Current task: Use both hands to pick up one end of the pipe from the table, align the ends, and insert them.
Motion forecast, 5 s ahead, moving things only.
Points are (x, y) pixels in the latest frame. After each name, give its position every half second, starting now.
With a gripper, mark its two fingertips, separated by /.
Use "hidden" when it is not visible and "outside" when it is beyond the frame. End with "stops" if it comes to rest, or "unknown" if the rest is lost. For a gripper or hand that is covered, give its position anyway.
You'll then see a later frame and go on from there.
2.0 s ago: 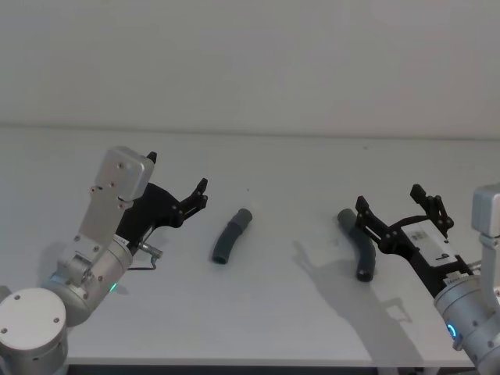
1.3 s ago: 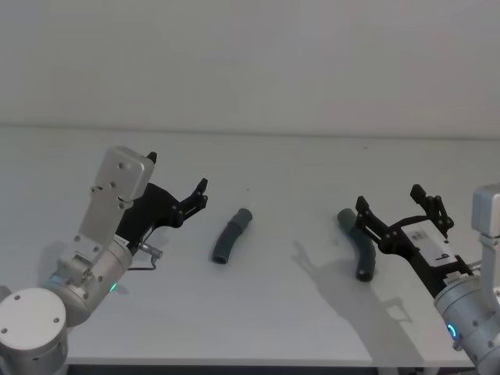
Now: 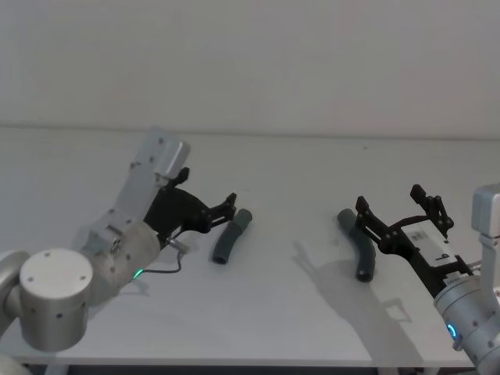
gray hose with white connector: (234, 233) (234, 233) (234, 233) (234, 233) (234, 233) (234, 233) (231, 227) (232, 228) (230, 226) stops
robot's left gripper: (200, 173)/(245, 201) (222, 190)/(264, 217) (223, 202)/(264, 225) (224, 199)/(265, 222) (220, 202)/(260, 225) (217, 205)/(256, 228) (222, 207)/(259, 230) (227, 214)/(258, 232) (236, 221)/(250, 229) stops
robot's right gripper: (361, 203)/(414, 191) (361, 203)/(414, 191) (361, 203)/(414, 191) (361, 203)/(414, 191) (361, 203)/(414, 191) (361, 203)/(414, 191) (361, 203)/(414, 191) (361, 203)/(414, 191) (361, 203)/(414, 191) (356, 206)/(408, 191) (353, 224)/(402, 207)

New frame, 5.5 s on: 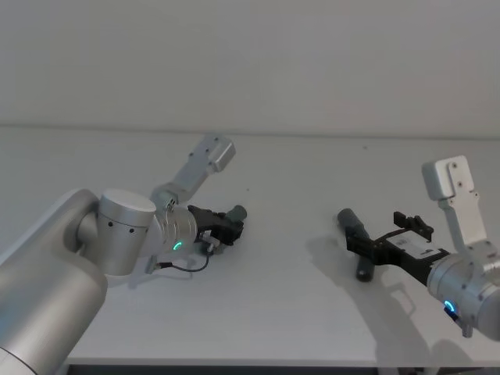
gray hose with white connector: (229, 227) (229, 227) (229, 227) (229, 227) (229, 227) (229, 227) (229, 227) (229, 227) (235, 218) (240, 207) (239, 200)
gray corrugated hose: (359, 244) (359, 244) (359, 244) (359, 244) (359, 244) (359, 244) (352, 245) (352, 246) (355, 223) (361, 198) (370, 182)
robot's left gripper: (236, 222)/(249, 229) (236, 222)/(249, 229) (236, 222)/(249, 229) (236, 222)/(249, 229) (236, 222)/(249, 229) (236, 222)/(249, 229) (236, 222)/(249, 229) (236, 222)/(249, 229) (242, 220)/(254, 229) (260, 201)/(272, 211) (260, 198)/(270, 210)
robot's right gripper: (349, 235)/(396, 219) (341, 239)/(386, 227) (337, 240)/(381, 231) (336, 244)/(379, 235) (336, 247)/(379, 238) (339, 246)/(374, 239) (349, 244)/(364, 241) (351, 244)/(363, 241) (352, 228)/(364, 225) (360, 189)/(372, 186) (369, 174)/(382, 168)

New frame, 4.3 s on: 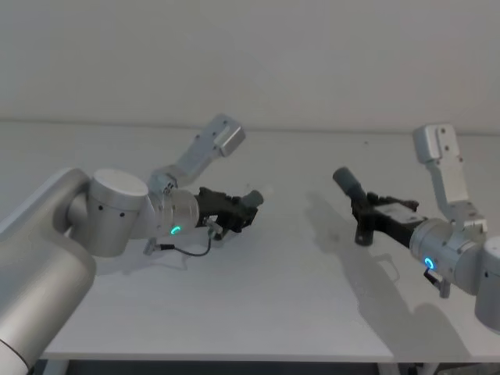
gray hose with white connector: (240, 210) (239, 203) (237, 196) (236, 197) (238, 204) (241, 213) (242, 222) (242, 227) (243, 230) stops
gray corrugated hose: (357, 205) (366, 188) (373, 178) (368, 202) (365, 232) (364, 252) (364, 256) (363, 255) (360, 255) (358, 254) (356, 252)
robot's left gripper: (253, 208)/(265, 218) (263, 198)/(273, 210) (254, 197)/(262, 210) (255, 196)/(260, 212) (259, 202)/(262, 218) (264, 212)/(265, 228) (263, 224)/(263, 241) (262, 229)/(261, 246) (264, 231)/(263, 248) stops
robot's right gripper: (356, 204)/(369, 201) (367, 174)/(380, 170) (371, 182)/(382, 174) (366, 208)/(374, 197) (361, 239)/(366, 225) (362, 261)/(364, 246) (361, 263)/(363, 248) (359, 261)/(361, 246) (356, 261)/(358, 246) (352, 260)/(355, 245) (351, 259)/(353, 245)

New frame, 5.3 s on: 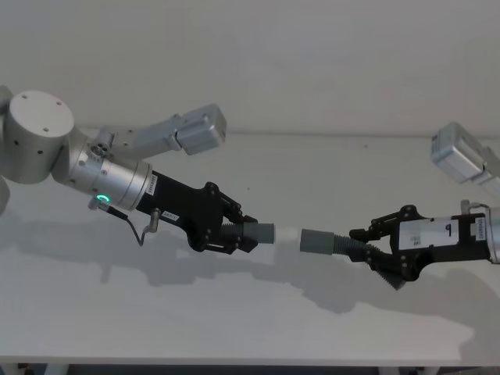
gray corrugated hose: (355, 251) (356, 249) (356, 247) (356, 246) (356, 248) (354, 251) (353, 253) (351, 253) (350, 251) (348, 249) (345, 248)
robot's right gripper: (351, 257)/(353, 243) (351, 257)/(353, 242) (351, 256)/(353, 242) (349, 256)/(351, 242) (350, 259)/(352, 244) (349, 262)/(351, 248) (347, 262)/(349, 247) (346, 260)/(348, 246) (344, 257)/(346, 243) (342, 257)/(344, 242) (339, 256)/(341, 242)

